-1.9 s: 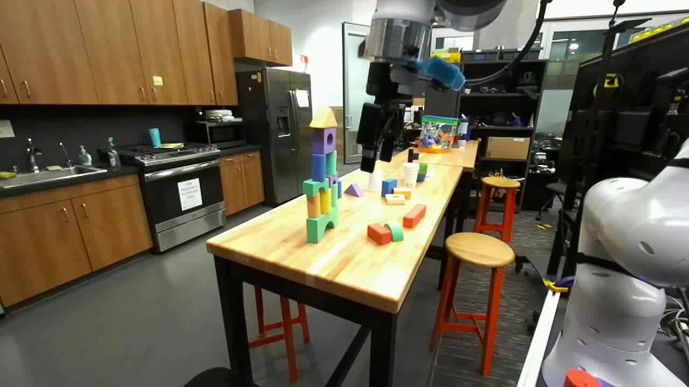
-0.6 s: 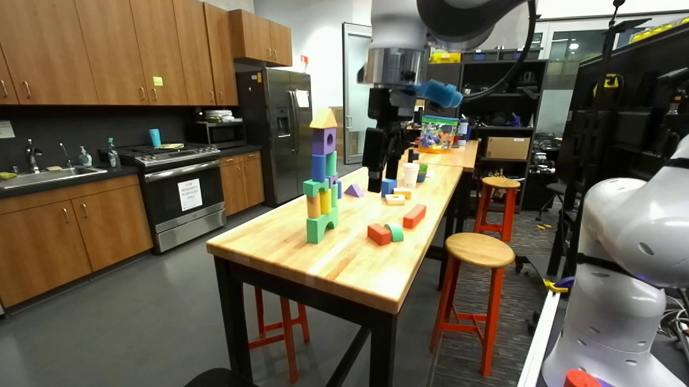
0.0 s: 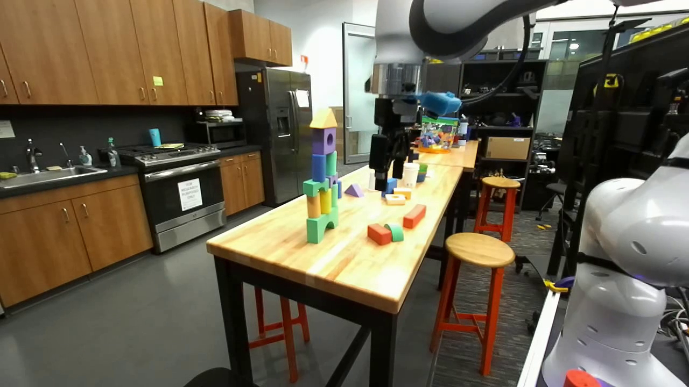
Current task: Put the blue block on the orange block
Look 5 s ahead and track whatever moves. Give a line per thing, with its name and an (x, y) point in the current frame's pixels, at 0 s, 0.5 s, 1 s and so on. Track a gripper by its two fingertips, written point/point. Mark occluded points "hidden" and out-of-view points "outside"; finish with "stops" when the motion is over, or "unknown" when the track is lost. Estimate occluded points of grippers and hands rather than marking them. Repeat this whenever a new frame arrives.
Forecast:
gripper: (395, 181)/(380, 193) (403, 179)/(387, 188) (400, 177)/(380, 185) (398, 178)/(377, 186) (398, 186)/(382, 197) (409, 197)/(393, 211) (410, 183)/(394, 197) (395, 184)/(380, 196) (394, 182)/(377, 192) (396, 177)/(377, 184) (394, 174)/(373, 179)

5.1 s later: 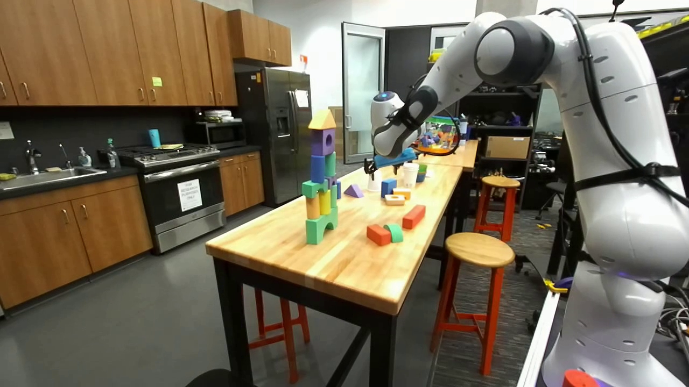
blue rectangular block: (389, 187) (389, 187) (389, 187) (389, 187) (389, 187) (388, 187) (387, 188) (387, 187) (385, 180) (383, 164) (384, 155)
gripper: (394, 174)/(374, 179) (400, 184)/(379, 189) (402, 183)/(382, 183) (399, 179)/(383, 173) (396, 181)/(382, 173) (400, 184)/(387, 177) (393, 184)/(384, 179) (390, 183)/(384, 180) (387, 172)/(380, 170) (382, 149)/(374, 148) (388, 147)/(379, 147)

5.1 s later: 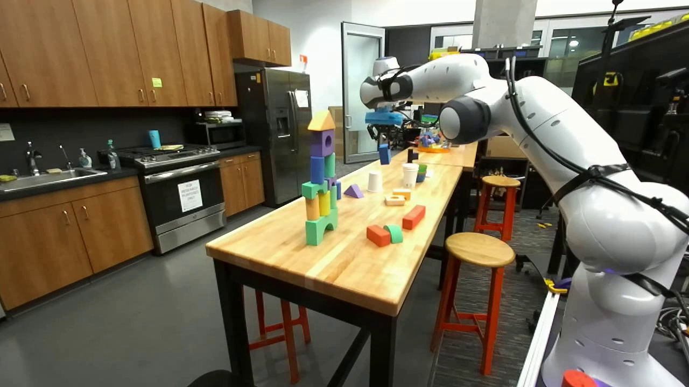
blue rectangular block: (384, 155) (385, 145) (392, 160) (392, 160) (397, 164) (413, 173) (418, 179) (416, 180) (416, 180) (416, 183) (416, 185)
gripper: (389, 147)/(380, 147) (389, 137)/(380, 136) (396, 152)/(387, 151) (397, 153)/(388, 152) (400, 157)/(390, 156) (420, 165)/(409, 165) (422, 172)/(412, 171) (422, 173)/(412, 171) (420, 173)/(411, 170) (419, 179)/(410, 176) (421, 179)/(412, 176)

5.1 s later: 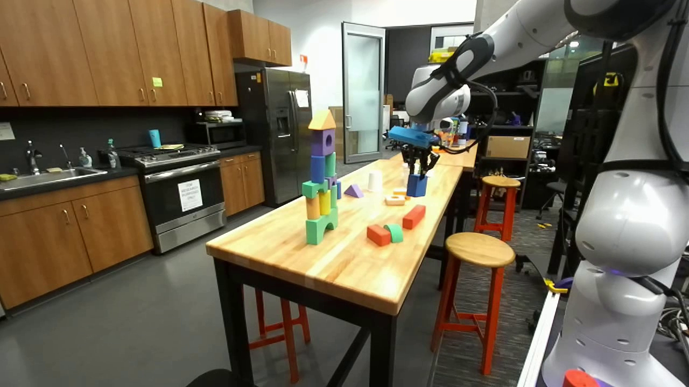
blue rectangular block: (417, 186) (417, 190) (418, 195) (419, 199) (416, 200) stops
gripper: (421, 179)/(412, 176) (425, 184)/(415, 181) (424, 190)/(413, 188) (423, 192)/(412, 190) (420, 194)/(410, 191) stops

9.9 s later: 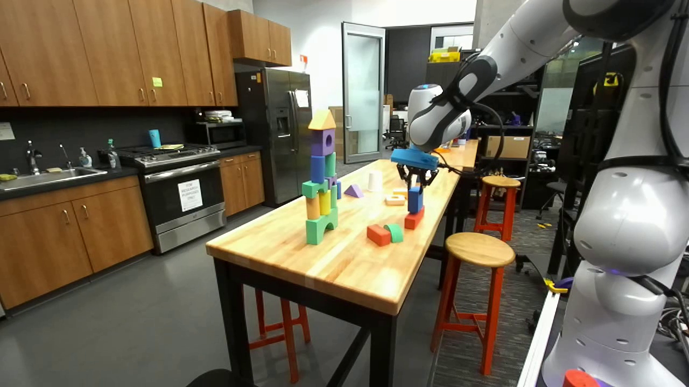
gripper: (420, 193)/(410, 191) (420, 194)/(410, 191) (420, 194)/(410, 191) (420, 194)/(410, 191) (420, 195)/(410, 193) (421, 195)/(411, 193) (423, 195)/(410, 192) (427, 195)/(407, 190) (433, 189)/(409, 184) (434, 165)/(409, 160) (437, 160)/(411, 155)

